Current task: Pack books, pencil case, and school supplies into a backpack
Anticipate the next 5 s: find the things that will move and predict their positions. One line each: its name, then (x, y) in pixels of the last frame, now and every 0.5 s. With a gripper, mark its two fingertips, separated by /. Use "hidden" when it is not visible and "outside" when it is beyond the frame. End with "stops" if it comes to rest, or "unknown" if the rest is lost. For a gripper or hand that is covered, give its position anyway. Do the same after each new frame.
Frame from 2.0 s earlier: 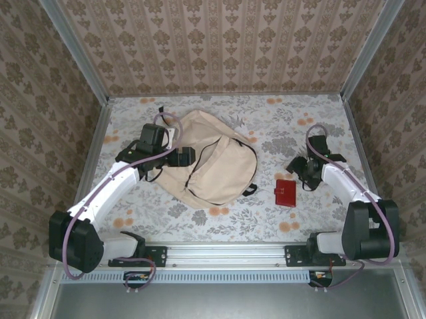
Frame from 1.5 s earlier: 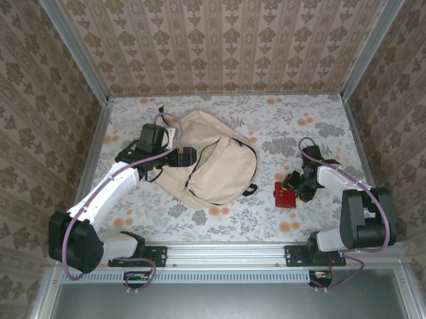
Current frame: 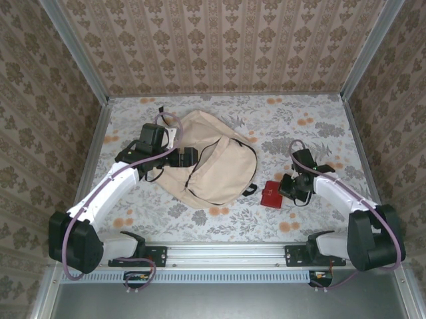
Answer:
red wallet: (273, 195) (260, 165) (241, 158) (238, 150) (238, 150) (233, 154) (222, 161) (214, 164) (207, 164) (203, 156) (202, 153)
robot's left gripper: (174, 154)/(195, 153) (209, 154)/(226, 154) (235, 158)/(244, 156) (238, 148)/(239, 147) (231, 146)/(234, 142) (194, 152)/(205, 150) (185, 154)/(195, 154) (188, 151)/(188, 151) stops
robot's right gripper: (282, 194)/(283, 194) (268, 166)/(269, 166) (251, 158)/(251, 158) (241, 151)/(247, 157) (239, 151)/(240, 152) (237, 159)/(239, 160) (225, 165)/(227, 167) (218, 169)/(220, 171) (210, 167)/(211, 168) (205, 154)/(207, 156) (201, 150)/(202, 152)

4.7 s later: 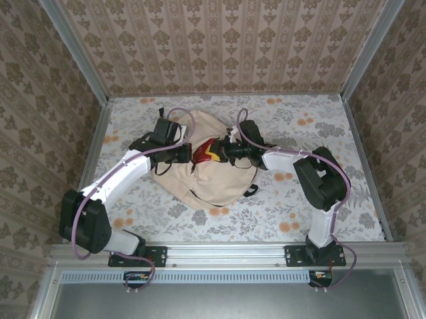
robot's left gripper: (189, 152)/(189, 152) (191, 152)/(191, 152) (192, 152)/(192, 152) (194, 154)/(194, 154) (197, 158)/(197, 158) (186, 154)/(197, 153) (168, 170)/(179, 165) (170, 171)/(181, 165) (177, 172)/(186, 168) (188, 178)/(195, 173) (193, 172)/(196, 170)
robot's right gripper: (207, 151)/(208, 153) (195, 152)/(198, 156) (205, 156)/(210, 161) (204, 158)/(205, 159) (199, 161)/(200, 162) (206, 156)/(215, 159) (201, 166)/(210, 168) (199, 164)/(201, 165) (205, 157)/(205, 157) stops

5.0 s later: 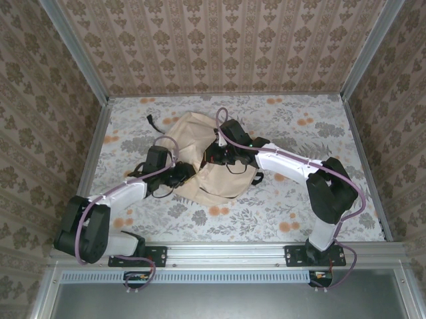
red wallet: hidden hidden (208, 147) (210, 142) hidden hidden hidden (212, 142) (212, 148) (213, 156) (214, 158)
beige backpack: (206, 160) (207, 159) (209, 157) (210, 152) (211, 151) (212, 151) (212, 151) (212, 152) (214, 158) (216, 161) (216, 164)
robot's left gripper: (193, 172)/(196, 170) (193, 171)/(193, 171) (192, 174)/(192, 174) (195, 168)/(199, 166) (208, 165)/(215, 164) (208, 159)/(215, 159) (211, 155)/(217, 156) (212, 159)/(212, 159) (211, 164)/(211, 164) (211, 171)/(211, 171) (210, 177)/(210, 177)
robot's right gripper: (207, 157)/(207, 157) (211, 155)/(212, 155) (221, 143)/(221, 143) (211, 142)/(211, 142) (211, 142)/(211, 142) (214, 137)/(214, 137) (214, 138)/(215, 138) (219, 138)/(220, 138) (218, 140)/(219, 140) (218, 144)/(221, 144) (218, 147)/(230, 148)

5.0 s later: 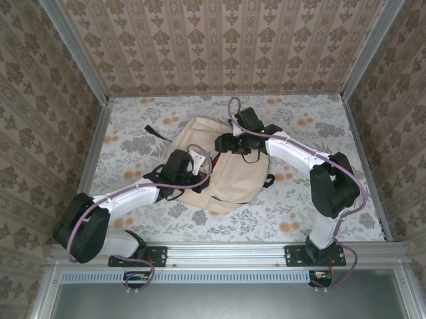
red wallet: (214, 158) (215, 158) (217, 161) (219, 167) (218, 168) hidden hidden hidden hidden hidden hidden
beige backpack: (216, 164) (217, 165) (218, 168) (221, 173) stops
robot's left gripper: (210, 177)/(210, 177) (197, 172)/(206, 175) (197, 169)/(206, 168) (204, 164)/(212, 164) (183, 174)/(187, 173) (180, 174)/(184, 173) (181, 174)/(184, 173) (182, 174)/(185, 173) (180, 172)/(186, 170) (185, 182)/(192, 175) (193, 180)/(196, 174)
robot's right gripper: (218, 146)/(231, 147) (236, 140)/(252, 142) (252, 162)/(268, 164) (260, 180)/(274, 184) (231, 164)/(242, 163) (205, 172)/(214, 170) (204, 175)/(208, 174) (201, 184)/(202, 184) (198, 179)/(198, 179) (204, 170)/(204, 170) (201, 174)/(201, 173)

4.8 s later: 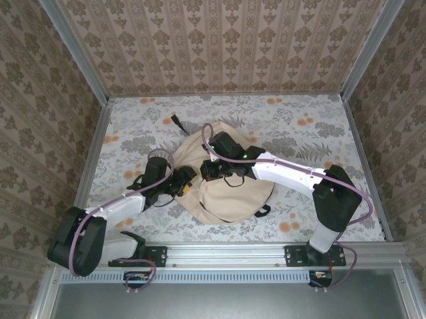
beige backpack: (222, 173) (222, 173) (222, 173) (223, 173) (228, 171) (232, 169) (237, 163) (241, 154) stops
robot's left gripper: (191, 181)/(197, 172) (195, 178)/(197, 176) (194, 176)/(194, 176) (191, 175)/(191, 175) (186, 178)/(186, 178) (187, 174)/(187, 174) (212, 154)/(212, 154) (205, 137)/(212, 133) (143, 136)/(164, 126) (105, 173)/(124, 157) (113, 167)/(135, 157)
robot's right gripper: (203, 172)/(203, 172) (201, 177)/(202, 177) (210, 166)/(211, 166) (216, 162)/(217, 162) (234, 149)/(235, 149) (251, 148)/(251, 148) (277, 142)/(277, 142) (267, 135)/(284, 139) (307, 132)/(333, 141) (307, 155)/(331, 161) (295, 146)/(320, 149)

